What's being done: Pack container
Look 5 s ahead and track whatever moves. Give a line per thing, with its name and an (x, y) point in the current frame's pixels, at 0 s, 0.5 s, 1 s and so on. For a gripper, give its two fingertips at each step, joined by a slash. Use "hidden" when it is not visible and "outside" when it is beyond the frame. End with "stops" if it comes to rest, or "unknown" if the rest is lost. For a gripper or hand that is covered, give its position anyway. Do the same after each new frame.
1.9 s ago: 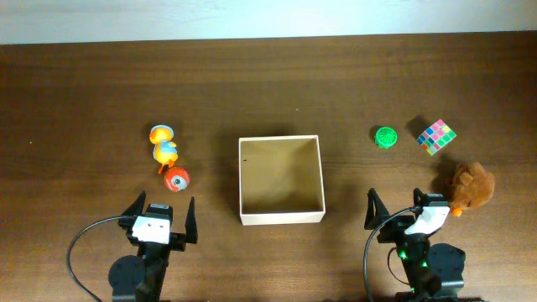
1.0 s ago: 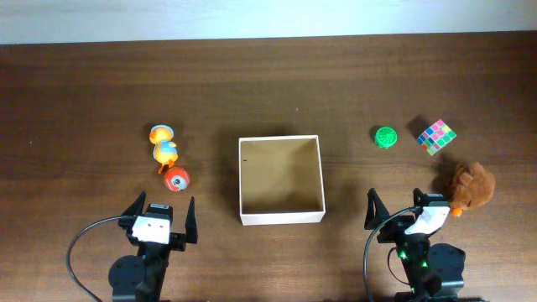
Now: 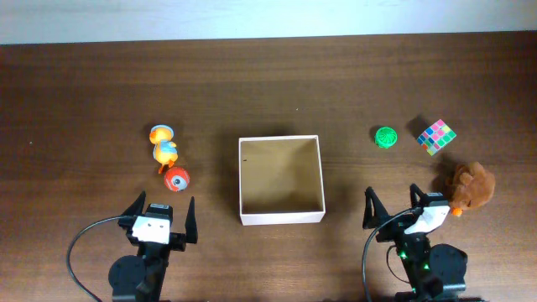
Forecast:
multicolored puzzle cube: (436, 137) (436, 137) (436, 137) (436, 137) (436, 137) (436, 137) (436, 137) (435, 137) (434, 137) (422, 130) (413, 126)
robot's right gripper: (369, 189)/(407, 186) (375, 191)/(418, 182) (404, 129)/(457, 130) (385, 101)/(430, 107) (434, 97)/(467, 125) (438, 119)/(462, 149) (428, 115)/(450, 143) (425, 121)/(443, 143) (426, 124)/(442, 142) (422, 120)/(441, 135) (401, 114)/(422, 124)

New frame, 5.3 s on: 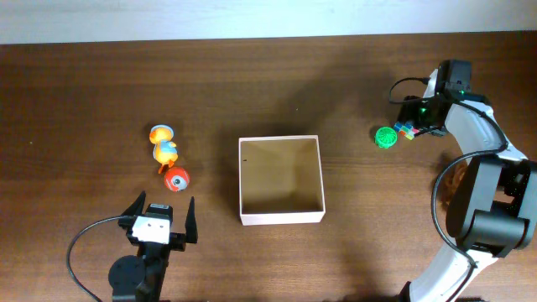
multicolored puzzle cube: (410, 125) (410, 125) (410, 125) (410, 125) (409, 124) (410, 124) (410, 115) (383, 88) (311, 112) (302, 145) (302, 154)
robot's right gripper: (400, 116)/(423, 123) (400, 125)/(425, 129) (403, 110)/(427, 119) (400, 107)/(423, 117) (400, 114)/(419, 119) (401, 115)/(418, 120) (405, 102)/(423, 107) (365, 71)/(382, 73) (290, 111)/(307, 107) (288, 139)/(308, 133) (288, 147)/(307, 142)

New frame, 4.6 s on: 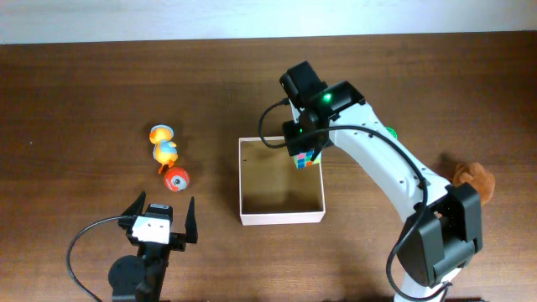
multicolored puzzle cube: (306, 154) (301, 154) (303, 156) (304, 163) (298, 172) (297, 175) (299, 175) (305, 175) stops
robot's right gripper: (291, 146)/(311, 141) (287, 146)/(306, 142) (288, 149)/(307, 145) (291, 148)/(314, 145) (283, 146)/(313, 142) (264, 162)/(274, 159) (266, 181)/(275, 177) (278, 171)/(287, 167) (281, 171)/(289, 167) (280, 194)/(281, 193) (287, 191)/(288, 191)

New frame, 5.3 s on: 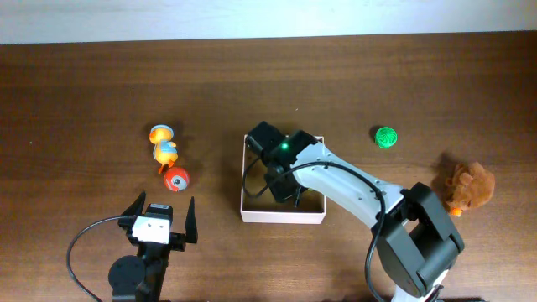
multicolored puzzle cube: (309, 176) hidden hidden hidden (307, 159) stops
robot's right gripper: (293, 186)/(294, 186) (308, 173)/(310, 173) (302, 174)/(308, 171) (271, 187)/(298, 172) (275, 139)/(309, 124) (412, 113)/(453, 125) (474, 150)/(509, 174) (455, 165)/(486, 187) (457, 164)/(483, 182) (460, 167)/(482, 181) (458, 177)/(473, 186)

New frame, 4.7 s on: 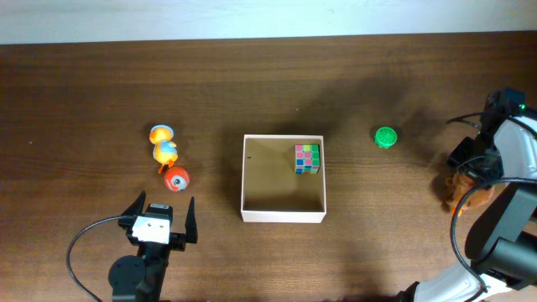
brown plush animal: (471, 187) (470, 186) (455, 175) (437, 157) (388, 128) (325, 144) (289, 177) (279, 181) (278, 181) (275, 179) (270, 174)
robot's right gripper: (456, 173)/(477, 186) (461, 177)/(470, 183) (465, 180)/(465, 180) (437, 143)/(437, 143) (402, 96)/(402, 96) (316, 116)/(316, 116) (275, 126)/(275, 126) (264, 134)/(281, 129) (294, 164)/(294, 164) (293, 188)/(293, 188) (287, 189)/(287, 189)

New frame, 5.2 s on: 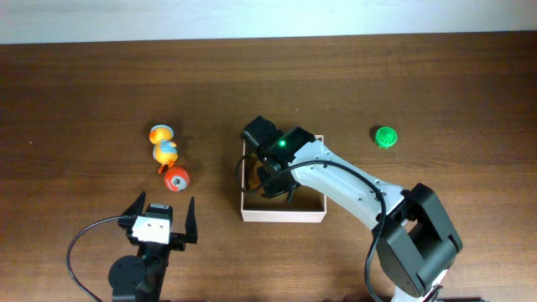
robot's right gripper: (282, 183)/(282, 183) (276, 172)/(276, 172) (276, 162)/(276, 162) (281, 151)/(281, 151) (279, 138)/(280, 138) (326, 103)/(362, 99) (379, 116)/(413, 123) (376, 127)/(406, 135) (375, 125)/(403, 131) (373, 131)/(400, 137) (385, 133)/(408, 138)

